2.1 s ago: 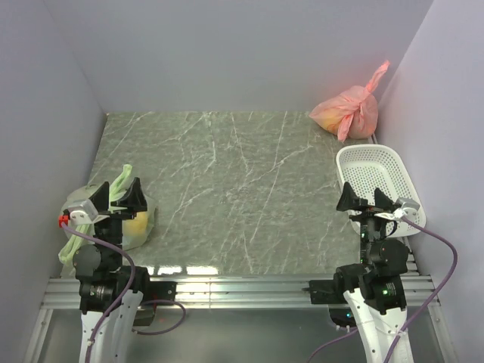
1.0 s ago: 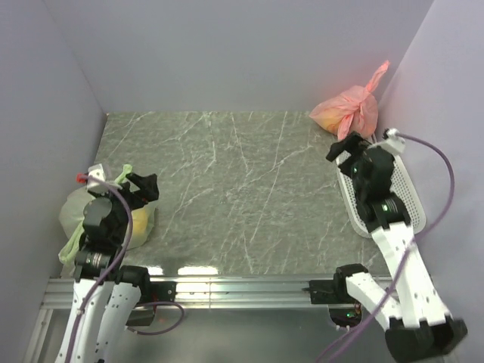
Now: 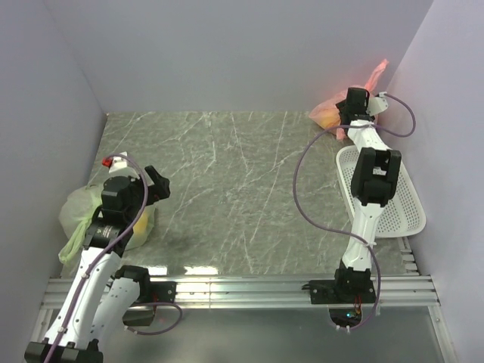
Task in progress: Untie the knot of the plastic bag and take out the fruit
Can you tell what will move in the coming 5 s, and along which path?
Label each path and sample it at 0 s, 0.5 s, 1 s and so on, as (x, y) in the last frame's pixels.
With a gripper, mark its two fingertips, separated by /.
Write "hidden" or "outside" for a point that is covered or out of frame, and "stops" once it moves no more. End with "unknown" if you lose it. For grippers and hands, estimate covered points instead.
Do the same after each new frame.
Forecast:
pink plastic bag: (347, 111) (337, 111) (283, 152) (250, 178) (250, 179) (249, 179) (248, 180) (245, 184) (240, 189) (234, 193) (227, 195)
robot's left gripper: (142, 187)/(167, 180) (143, 186)/(168, 179) (152, 186)/(175, 180) (179, 187)/(198, 182) (227, 177)/(245, 176) (240, 179)/(250, 178) (246, 177)/(246, 177) (203, 176)/(203, 176) (196, 187)/(196, 187) (188, 189)/(188, 189) (186, 188)/(186, 188)
robot's right gripper: (343, 107)/(350, 120) (333, 114)/(333, 114) (276, 130)/(276, 130) (234, 181)/(251, 179) (268, 162)/(283, 160) (258, 177)/(269, 174) (260, 181)/(261, 181) (293, 168)/(293, 168) (261, 184)/(275, 179) (256, 181)/(270, 171) (244, 195)/(255, 182)

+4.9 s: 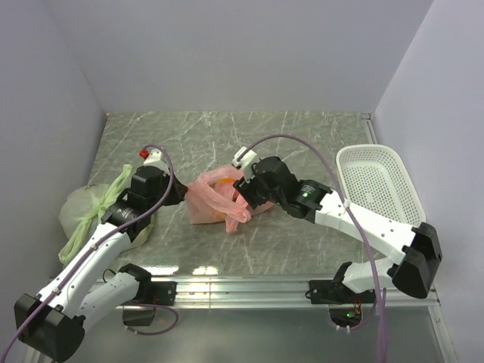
robot's left gripper: (186, 188)/(186, 188) (181, 187)/(181, 187) (178, 184)/(180, 184) (175, 169)/(197, 168) (201, 178)/(226, 184) (201, 178)/(223, 194) (202, 177)/(222, 193) (213, 183)/(213, 183) (219, 176)/(219, 176) (218, 181)/(218, 181) (223, 184)/(223, 184)
robot's right gripper: (243, 194)/(255, 181) (270, 186)/(278, 182) (275, 179)/(290, 176) (267, 179)/(284, 173) (257, 185)/(273, 178) (260, 183)/(276, 178) (258, 183)/(275, 178) (248, 194)/(262, 190) (236, 200)/(247, 198) (256, 188)/(269, 192) (265, 185)/(279, 187)

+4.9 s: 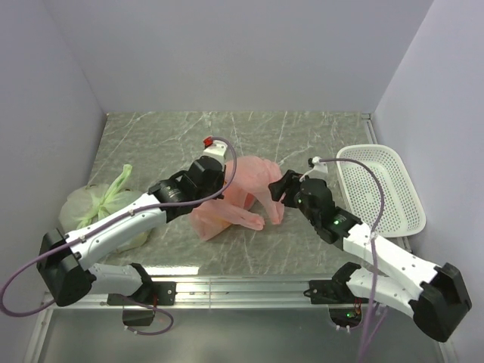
round yellow fruit: hidden hidden hidden hidden hidden (221, 187) (224, 189) (226, 190) hidden (227, 207) hidden
oblong orange mango: hidden hidden (221, 185) hidden hidden (230, 173) hidden hidden hidden hidden hidden
robot's left gripper: (221, 183)/(221, 183) (222, 182)/(222, 182) (218, 183)/(218, 183) (194, 176)/(194, 176) (183, 176)/(199, 173) (198, 160)/(221, 167) (242, 185)/(258, 199) (230, 225)/(241, 234) (228, 240)/(240, 248) (226, 202)/(246, 210) (207, 208)/(228, 210)
robot's right gripper: (270, 185)/(284, 188) (238, 195)/(250, 197) (229, 191)/(242, 195) (264, 193)/(264, 193) (273, 205)/(288, 206) (273, 175)/(291, 168) (258, 182)/(274, 171) (258, 174)/(271, 167) (266, 150)/(281, 148) (257, 176)/(271, 173) (235, 205)/(248, 203)

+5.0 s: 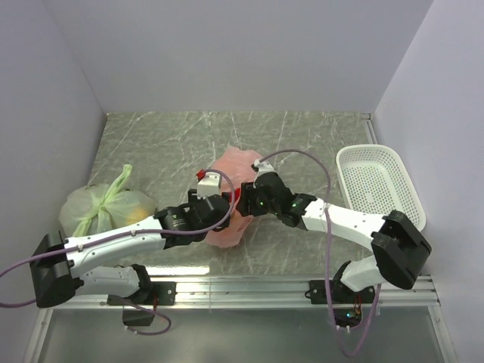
round yellow fruit: hidden (227, 213) (224, 215) (222, 216) (221, 216) (233, 206) (294, 161) hidden (363, 193) (375, 185) (388, 181)
robot's left gripper: (206, 209)/(226, 210) (201, 223)/(206, 223) (202, 223)/(208, 222) (201, 223)/(207, 222) (197, 223)/(204, 222) (195, 220)/(203, 218) (197, 216)/(209, 214) (197, 215)/(211, 214) (194, 210)/(218, 210) (192, 200)/(217, 201) (189, 195)/(212, 196)
robot's right gripper: (237, 207)/(249, 205) (261, 224)/(273, 222) (220, 207)/(232, 200) (214, 219)/(229, 207) (211, 222)/(224, 211) (225, 214)/(239, 202) (309, 160)/(329, 166) (365, 183)/(379, 199) (360, 168)/(377, 186) (258, 179)/(278, 173) (225, 207)/(238, 192)

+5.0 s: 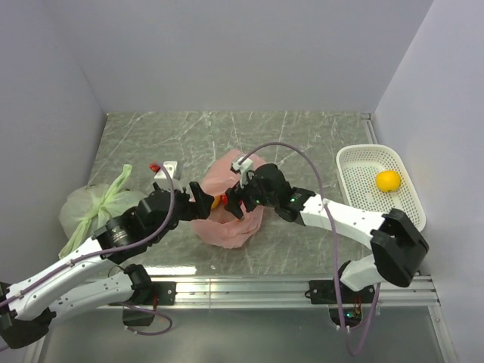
pink plastic bag: (231, 200) (237, 196) (236, 194) (238, 195) (239, 194) (241, 193) (241, 194) (239, 197) (239, 194) (256, 192) (249, 203)
red apple: (231, 198) (236, 199) (231, 199) (237, 199) (306, 175) (360, 182) (362, 182) (358, 166) (359, 168) stops
oblong orange mango: (215, 200) hidden hidden (216, 198) (213, 200) (213, 202) (212, 202) (212, 203) (216, 196) (249, 185) (251, 211)
robot's left gripper: (190, 196)/(213, 197) (197, 204)/(210, 204) (204, 209)/(205, 209) (202, 209)/(203, 209) (201, 212)/(201, 212) (203, 210)/(204, 210) (202, 210)/(203, 210) (202, 216)/(203, 215) (200, 214)/(200, 214) (242, 187)/(242, 187) (216, 228)/(216, 228)
robot's right gripper: (225, 207)/(238, 192) (224, 202)/(239, 185) (223, 202)/(235, 187) (226, 205)/(239, 188) (287, 165)/(310, 161) (369, 176)/(384, 194) (368, 177)/(381, 198) (297, 158)/(315, 162) (222, 208)/(234, 199) (253, 195)/(267, 193) (242, 207)/(260, 199)

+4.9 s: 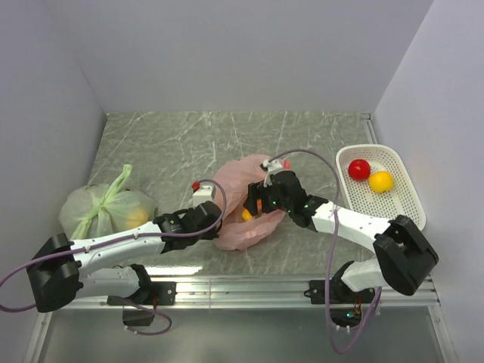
pink plastic bag: (249, 203) (253, 203) (251, 204) (250, 213) (256, 207) (257, 205) (257, 204) (255, 191) stops
oblong orange mango: (251, 210) (253, 214) (240, 219) (237, 218) (242, 217) (246, 214) (250, 210) (255, 202) (341, 186) (368, 201) (372, 203)
robot's left gripper: (215, 227)/(215, 227) (220, 231)/(221, 231) (216, 224)/(218, 224) (214, 225)/(219, 225) (221, 222)/(226, 221) (225, 222)/(230, 221) (222, 220)/(227, 219) (216, 193)/(220, 192) (210, 200)/(215, 199) (208, 202)/(213, 201) (208, 204)/(215, 202)
robot's right gripper: (244, 204)/(261, 198) (244, 215)/(264, 206) (233, 223)/(253, 213) (239, 243)/(261, 232) (240, 213)/(263, 217) (241, 205)/(261, 216) (247, 200)/(261, 207) (245, 203)/(260, 204) (344, 168)/(356, 181) (373, 186)/(380, 210) (284, 170)/(302, 172)

